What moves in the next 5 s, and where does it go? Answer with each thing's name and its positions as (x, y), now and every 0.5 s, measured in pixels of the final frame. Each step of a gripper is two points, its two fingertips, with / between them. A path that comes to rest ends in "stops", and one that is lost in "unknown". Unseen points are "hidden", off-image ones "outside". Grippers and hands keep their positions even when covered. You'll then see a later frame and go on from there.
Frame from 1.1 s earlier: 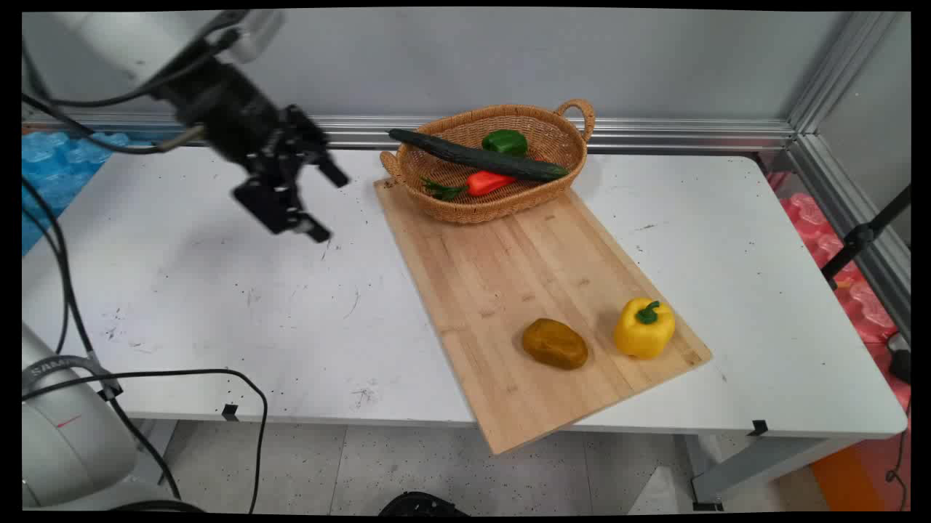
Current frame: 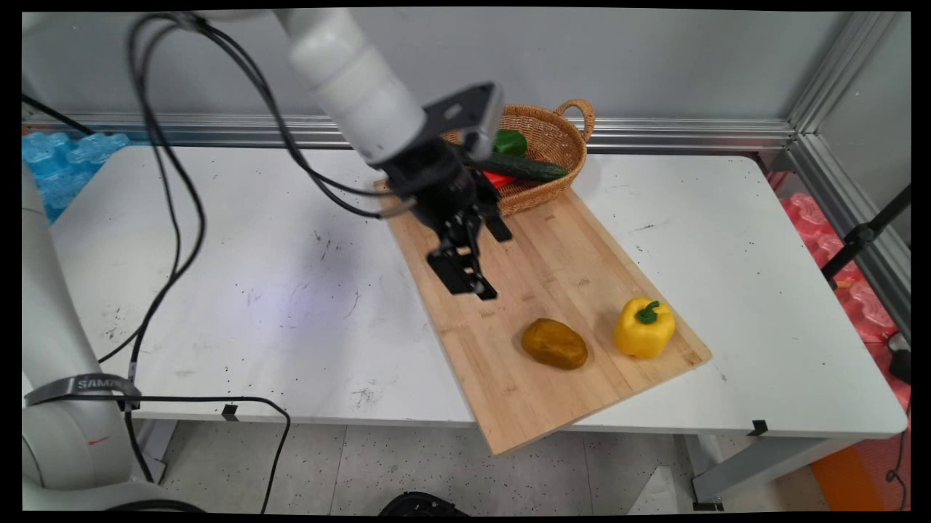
brown potato: (554, 343) (554, 343) (554, 343) (555, 342) (559, 332) (553, 299) (532, 241) (495, 181) (457, 121) (454, 135) (461, 173)
black robot gripper: (490, 296)/(506, 238) (526, 327)/(542, 270) (541, 346)/(559, 292) (546, 358)/(561, 312) (550, 349)/(559, 312) (543, 317)/(549, 279) (524, 261)/(525, 222) (493, 198)/(492, 166) (463, 134)/(458, 110) (460, 146)/(456, 124) (467, 183)/(463, 161)

